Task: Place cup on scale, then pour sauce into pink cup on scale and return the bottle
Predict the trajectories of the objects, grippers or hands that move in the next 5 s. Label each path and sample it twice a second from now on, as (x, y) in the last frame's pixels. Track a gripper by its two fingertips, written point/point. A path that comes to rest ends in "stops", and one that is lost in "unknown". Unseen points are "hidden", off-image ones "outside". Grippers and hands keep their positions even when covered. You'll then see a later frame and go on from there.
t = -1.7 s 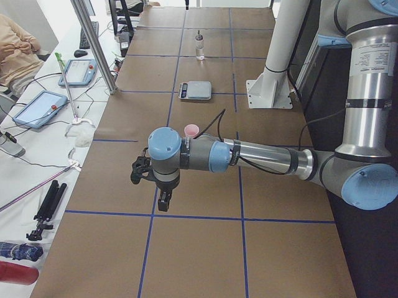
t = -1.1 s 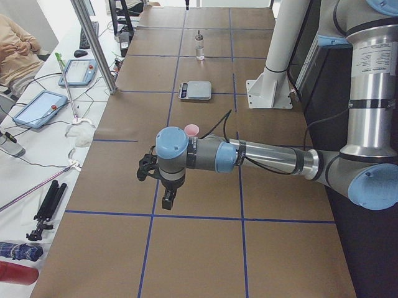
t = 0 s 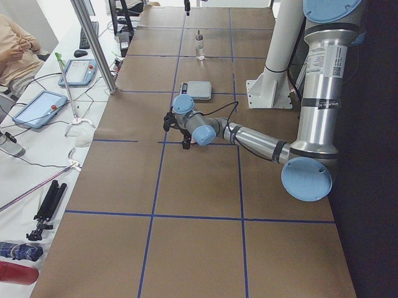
pink cup: (192, 133) (192, 133) (192, 133) (190, 127) (188, 114) (190, 102) (194, 91) (198, 79) stops
robot's left gripper: (188, 148)/(192, 132) (193, 143)/(195, 129) (193, 144)/(195, 131) (192, 143)/(194, 134) (191, 122)/(191, 122) (195, 90)/(195, 90) (201, 83)/(200, 83) (201, 84)/(201, 83) (201, 87)/(200, 83) (205, 77)/(204, 69) (205, 76)/(205, 68)
robot's right gripper: (190, 16)/(188, 12) (190, 19)/(188, 14) (191, 20)/(189, 15) (191, 20)/(189, 16) (191, 22)/(188, 18) (191, 25)/(188, 21) (191, 26)/(187, 22) (191, 27)/(188, 23) (191, 27)/(187, 23) (192, 30)/(188, 26) (202, 36)/(197, 33)

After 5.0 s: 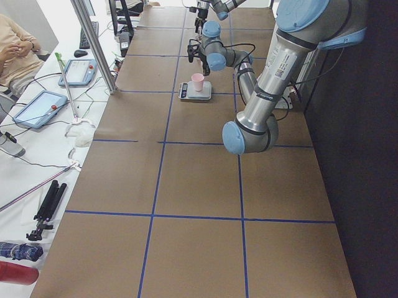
robot's left gripper: (205, 76)/(205, 68) (201, 77)/(200, 68) (194, 76)/(194, 68) (192, 76)/(192, 67) (192, 75)/(192, 66) (192, 75)/(192, 66) (191, 75)/(191, 66) (190, 76)/(189, 67) (190, 76)/(189, 67) (189, 77)/(189, 67) (185, 80)/(185, 70)
robot's right gripper: (202, 36)/(197, 34) (206, 38)/(200, 37) (208, 44)/(202, 42) (215, 45)/(209, 43) (212, 44)/(208, 41) (215, 50)/(211, 44) (216, 50)/(213, 44) (211, 48)/(208, 42) (207, 48)/(206, 42) (204, 49)/(204, 43) (203, 50)/(203, 43)

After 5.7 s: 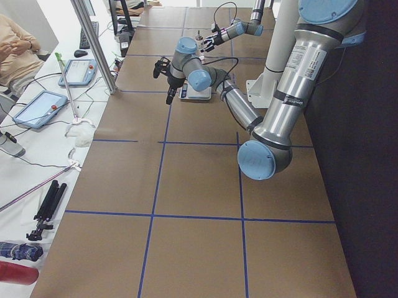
clear glass sauce bottle: (200, 47) (200, 47) (199, 47) (199, 45) (198, 44) (196, 43) (194, 42) (192, 43) (192, 46) (193, 49) (195, 51)
robot's left gripper: (168, 104)/(172, 95) (164, 121)/(169, 112) (165, 124)/(170, 115) (165, 123)/(171, 114) (162, 125)/(168, 117) (159, 129)/(166, 121) (159, 129)/(166, 120) (159, 130)/(166, 121) (159, 131)/(166, 123) (160, 133)/(167, 125) (159, 135)/(166, 127)
robot's right gripper: (201, 51)/(202, 45) (200, 53)/(201, 46) (199, 54)/(199, 47) (198, 54)/(199, 48) (197, 52)/(197, 47) (195, 50)/(195, 44) (191, 51)/(191, 44) (190, 52)/(190, 44) (190, 57)/(190, 49) stops

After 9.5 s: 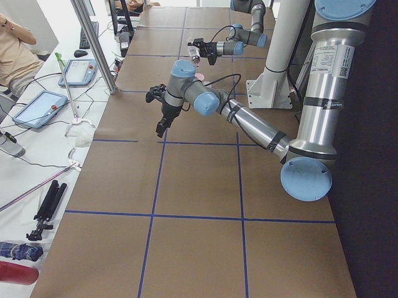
robot's right gripper: (191, 52)/(188, 45) (192, 55)/(189, 46) (193, 58)/(191, 48) (193, 60)/(192, 50) (195, 62)/(194, 54) (196, 60)/(196, 53) (198, 54)/(198, 49) stops

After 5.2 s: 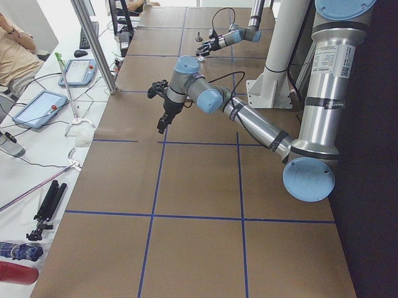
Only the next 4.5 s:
robot's right gripper: (197, 55)/(198, 50) (198, 56)/(199, 49) (198, 55)/(199, 48) (201, 55)/(202, 48) (207, 54)/(207, 48) (211, 49)/(210, 43) (209, 45)/(207, 39) (194, 39)/(193, 33) (171, 29)/(170, 23) (173, 11)/(171, 6)

